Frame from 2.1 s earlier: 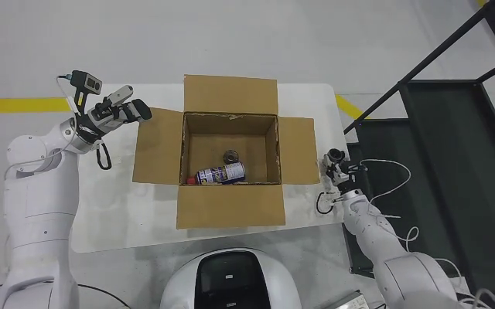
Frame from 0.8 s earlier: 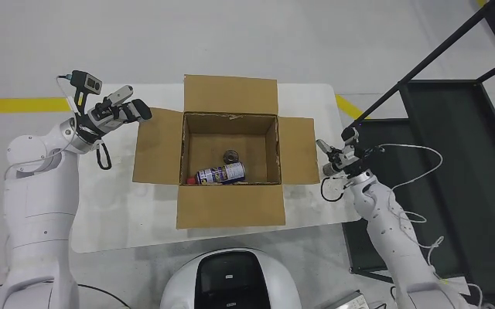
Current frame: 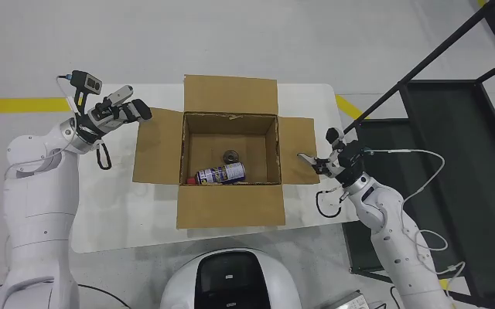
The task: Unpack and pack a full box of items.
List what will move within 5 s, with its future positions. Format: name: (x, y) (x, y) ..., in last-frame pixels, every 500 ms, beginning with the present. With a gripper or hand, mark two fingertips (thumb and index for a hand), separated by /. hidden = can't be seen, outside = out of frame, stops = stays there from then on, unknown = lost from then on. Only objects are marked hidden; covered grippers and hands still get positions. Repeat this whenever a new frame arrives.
robot's right gripper: (296, 157)/(328, 128) (272, 157)/(300, 121) (260, 162)/(285, 126) (243, 166)/(264, 126) (225, 164)/(246, 130) (223, 167)/(243, 133) (216, 165)/(235, 137) (221, 163)/(234, 144) (224, 161)/(237, 142) (227, 162)/(236, 148) (226, 154)/(226, 153)

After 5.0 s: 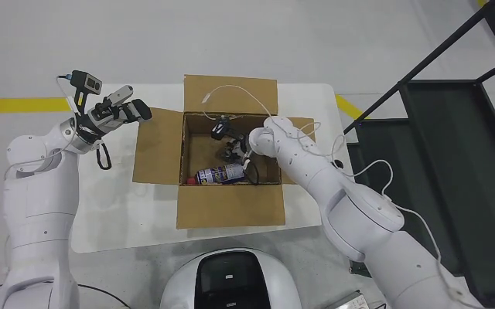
round metal flange: (228, 156) (225, 151) (227, 146) (246, 143) (262, 141) (275, 143) (308, 146) (333, 178) (330, 191) (326, 187) (326, 186)
robot's right gripper: (226, 154)/(226, 153) (228, 149)/(229, 148) (224, 147)/(225, 146) (250, 144)/(250, 143) (261, 142)/(261, 141) (261, 141)/(262, 141) (307, 145)/(308, 145) (332, 177)/(332, 177) (332, 190)/(333, 190) (325, 185)/(325, 185) (323, 181)/(335, 185)

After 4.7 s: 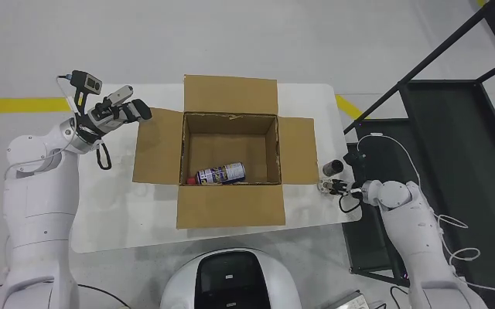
robot's right gripper: (324, 184)/(325, 184) (329, 175)/(347, 180) (336, 163)/(350, 151) (304, 174)/(317, 147) (304, 165)/(317, 137) (244, 169)/(251, 128) (237, 171)/(242, 129) (240, 170)/(244, 130) (233, 180)/(230, 142) (235, 186)/(230, 151) (239, 178)/(237, 161)

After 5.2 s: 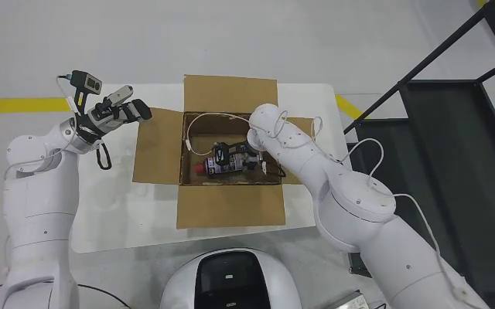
blue spray can with red cap: (224, 165) (235, 162) (237, 175) (237, 174) (236, 169) (231, 156) (236, 147) (262, 138) (271, 139) (299, 131) (354, 144)
robot's left gripper: (152, 105)/(128, 88) (152, 105)/(128, 88) (152, 105)/(128, 88) (152, 105)/(128, 88) (152, 105)/(128, 88) (151, 105)/(128, 88) (123, 97)/(95, 78) stops
robot's right gripper: (244, 174)/(243, 157) (254, 177)/(253, 153) (236, 188)/(235, 153) (231, 190)/(229, 158) (228, 179)/(227, 163) (218, 166)/(218, 148) (223, 158)/(220, 137) (259, 155)/(263, 129) (259, 156)/(263, 130) (292, 131)/(303, 110) (348, 142)/(368, 131)

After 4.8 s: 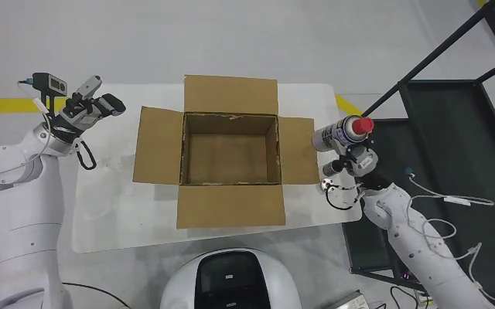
blue spray can with red cap: (341, 134) (374, 159) (372, 161) (362, 174) (352, 188) (349, 192) (351, 191) (352, 192) (352, 192) (361, 190) (370, 188)
robot's right gripper: (331, 138)/(349, 121) (364, 158)/(384, 149) (362, 160)/(382, 151) (352, 179)/(370, 170) (342, 189)/(358, 182) (342, 190)/(358, 184) (339, 189)/(359, 182) (347, 211)/(381, 199) (337, 199)/(370, 190) (334, 190)/(366, 182) (344, 185)/(358, 181)

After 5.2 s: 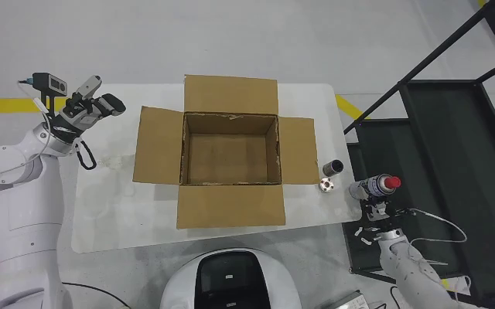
blue spray can with red cap: (374, 187) (379, 175) (370, 166) (343, 160) (299, 149) (282, 151) (264, 154) (246, 156) (236, 166) (223, 178) (223, 178)
robot's right gripper: (358, 185)/(374, 181) (361, 175)/(379, 163) (349, 170)/(365, 156) (347, 169)/(363, 155) (282, 162)/(295, 142) (278, 162)/(291, 142) (257, 162)/(265, 139) (245, 171)/(249, 150) (240, 184)/(244, 147) (227, 172)/(237, 125) (285, 174)/(309, 133)

